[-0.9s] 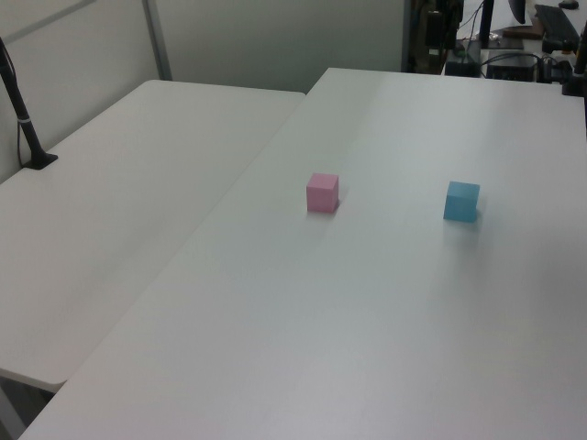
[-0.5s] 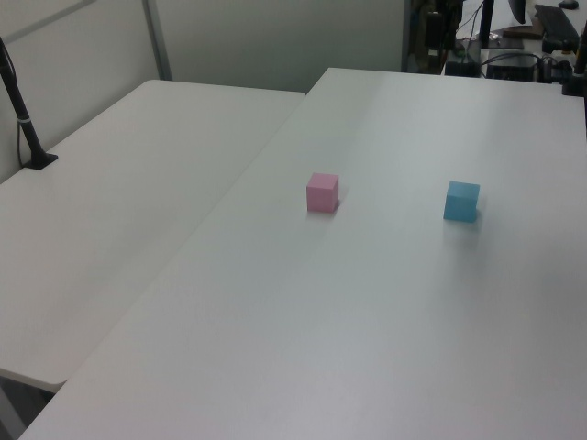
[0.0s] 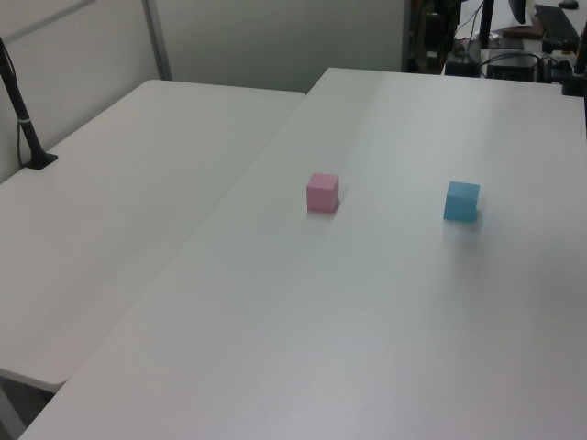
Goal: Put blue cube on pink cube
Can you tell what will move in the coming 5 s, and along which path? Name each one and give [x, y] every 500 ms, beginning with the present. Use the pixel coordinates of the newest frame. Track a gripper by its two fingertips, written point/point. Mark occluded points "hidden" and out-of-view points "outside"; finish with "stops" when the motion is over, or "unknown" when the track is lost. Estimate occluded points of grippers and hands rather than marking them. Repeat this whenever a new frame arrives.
gripper: [447, 53]/[433, 69] [447, 53]/[433, 69] [446, 59]/[433, 76] [456, 88]/[445, 106] [475, 126]/[467, 147] [476, 158]/[470, 181] [470, 176]/[465, 200] [470, 175]/[465, 199] [472, 167]/[466, 190] [469, 179]/[465, 204] [469, 191]/[466, 213]

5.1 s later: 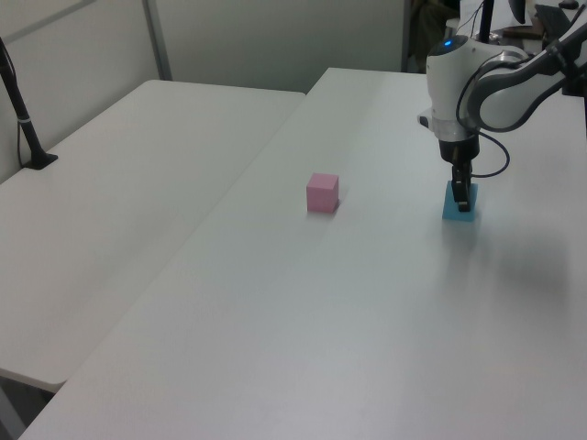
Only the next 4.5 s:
blue cube: [460, 201] [459, 140] [452, 111] [376, 114] [345, 136] [333, 155] [326, 166] [323, 170] stops
gripper: [467, 194]/[465, 211] [465, 144]/[462, 158] [460, 108]/[456, 119] [385, 111]/[379, 122] [354, 134]/[347, 145] [341, 151]/[335, 163] [333, 165]/[327, 177] [339, 155]/[327, 175] [339, 131]/[324, 150] [418, 94]/[405, 114]

